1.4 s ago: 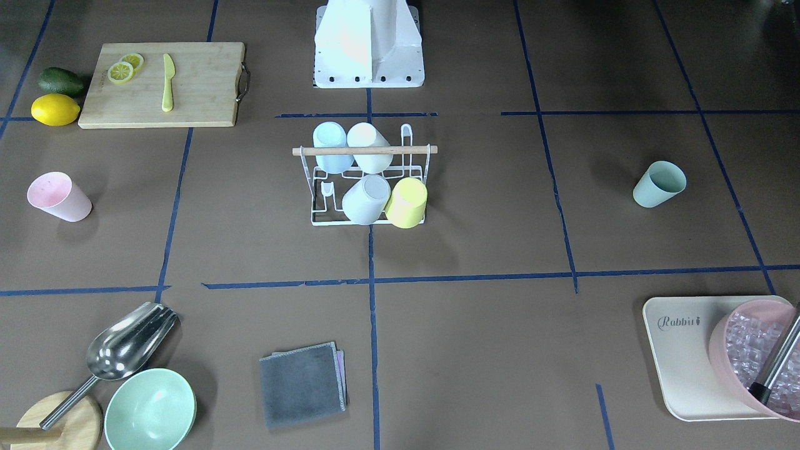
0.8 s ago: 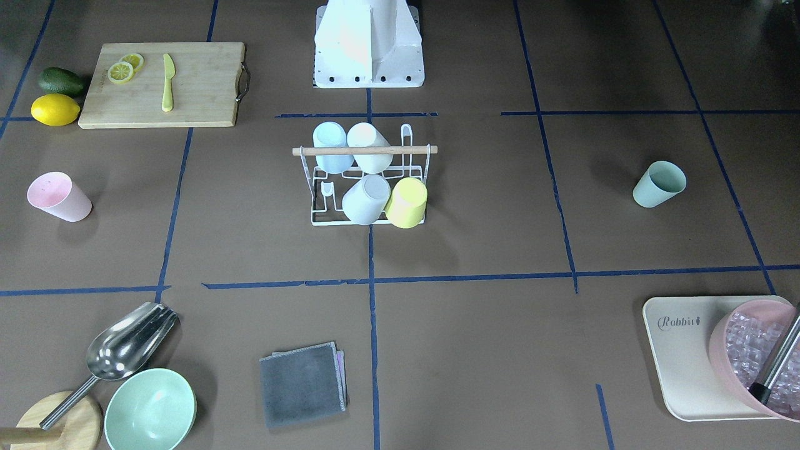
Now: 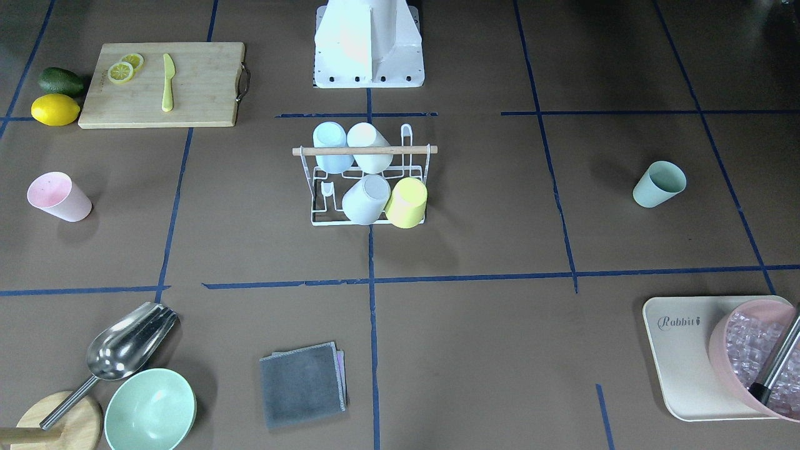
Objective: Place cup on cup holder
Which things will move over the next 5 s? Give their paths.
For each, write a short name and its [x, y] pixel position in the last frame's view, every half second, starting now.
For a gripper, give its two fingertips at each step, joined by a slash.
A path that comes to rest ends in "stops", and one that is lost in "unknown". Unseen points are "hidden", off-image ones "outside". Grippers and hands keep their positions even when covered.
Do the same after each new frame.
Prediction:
robot's left gripper: outside outside outside [796, 186]/[741, 180] [720, 206]/[670, 197] [671, 214]/[626, 205] [669, 214]/[626, 203] [678, 213]/[637, 202] [682, 206]/[641, 197] [677, 196]/[637, 189] [669, 190]/[629, 184]
robot's right gripper: outside outside outside [79, 196]/[24, 216] [106, 204]/[56, 228] [101, 206]/[56, 233] [88, 199]/[46, 231] [85, 192]/[45, 225] [85, 190]/[47, 222] [85, 187]/[48, 219] [79, 181]/[42, 213]

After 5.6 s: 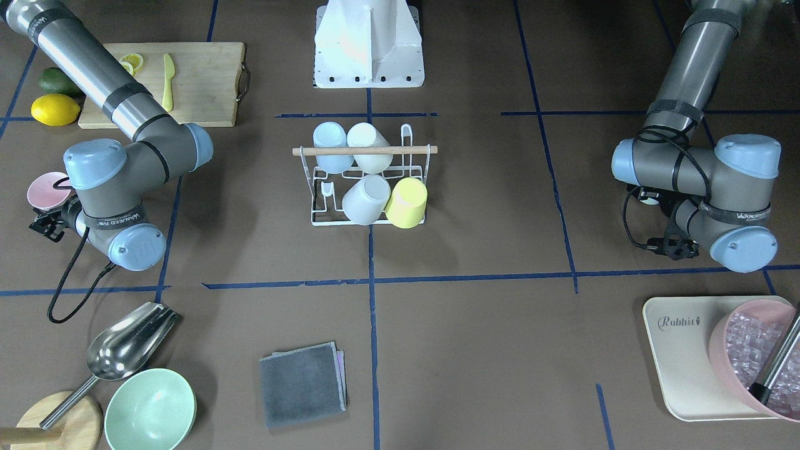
pink cup: [59, 196] [60, 197] [62, 198] [88, 204] [143, 214] [198, 225] [237, 222] [267, 211] [294, 197] [320, 177] [325, 174]
mint green cup: [659, 184] [653, 177] [647, 170] [628, 173] [594, 188] [560, 202] [522, 186] [483, 153] [446, 113] [417, 68] [412, 84]
robot's left gripper: [670, 182]/[632, 178] [662, 177]/[634, 173] [658, 170]/[630, 163] [645, 184]/[617, 168] [609, 210]/[582, 186] [567, 229]/[542, 199] [547, 228]/[522, 195] [502, 202]/[477, 169] [443, 139]/[421, 110] [413, 90]/[393, 62] [406, 103]/[388, 79]
robot's right gripper: [78, 177]/[42, 209] [75, 177]/[40, 208] [71, 180]/[43, 204] [82, 197]/[55, 223] [144, 212]/[120, 242] [207, 209]/[187, 243] [258, 208]/[244, 243] [286, 197]/[272, 233] [312, 186]/[297, 223] [340, 168]/[326, 203] [347, 163]/[333, 197]

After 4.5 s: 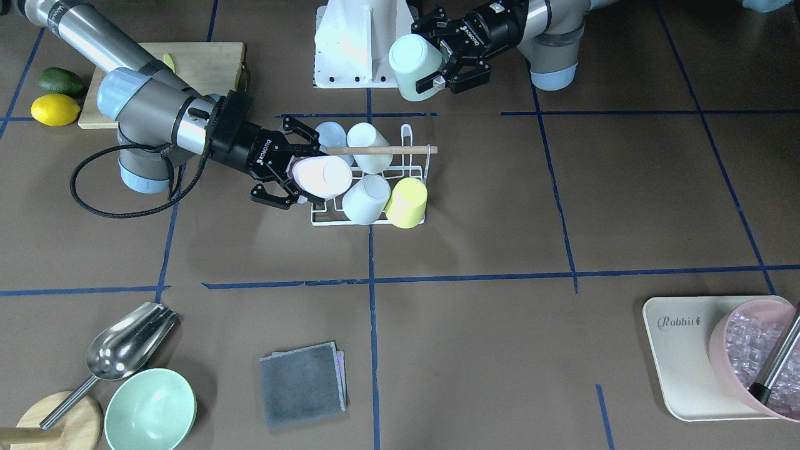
pink cup: [321, 176] [325, 174] [329, 171] [331, 170] [331, 170] [331, 171] [330, 184] [329, 195] stops
mint green cup: [416, 66] [412, 85] [407, 104] [405, 116] [407, 125] [412, 140] stops
robot's left gripper: [413, 90]/[393, 62] [406, 103]/[387, 79] [401, 124]/[384, 101] [403, 138]/[386, 116] [403, 140]/[387, 118] [412, 140]/[390, 112] [417, 138]/[393, 106] [437, 148]/[406, 117] [466, 178]/[426, 147] [490, 206]/[446, 174] [574, 218]/[523, 185]
robot's right gripper: [340, 168]/[326, 203] [348, 163]/[334, 197] [350, 163]/[335, 196] [351, 162]/[337, 195] [350, 162]/[337, 195] [350, 163]/[336, 196] [347, 165]/[333, 198] [344, 157]/[325, 202] [336, 153]/[316, 201] [247, 155]/[221, 211] [24, 192]/outside

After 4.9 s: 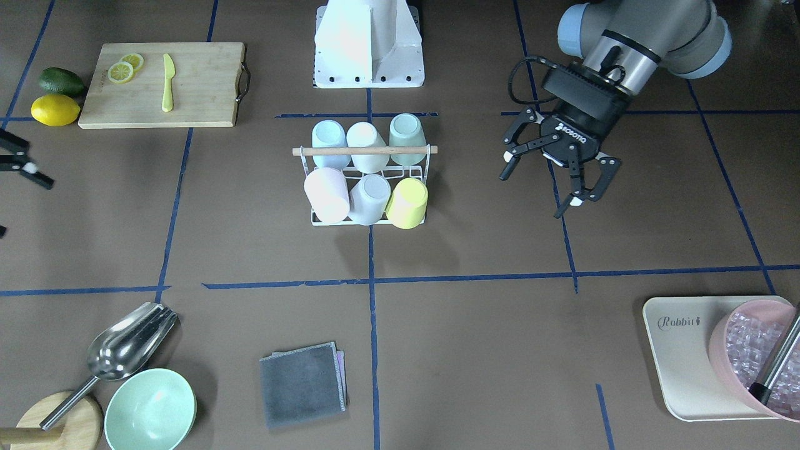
robot's left gripper: [557, 218]/[508, 184] [720, 208]/[657, 187] [782, 182]/[727, 177] outside/[781, 165] outside outside outside outside outside outside outside
robot's right gripper: [50, 189]/[7, 233] outside outside outside outside outside outside outside outside stops

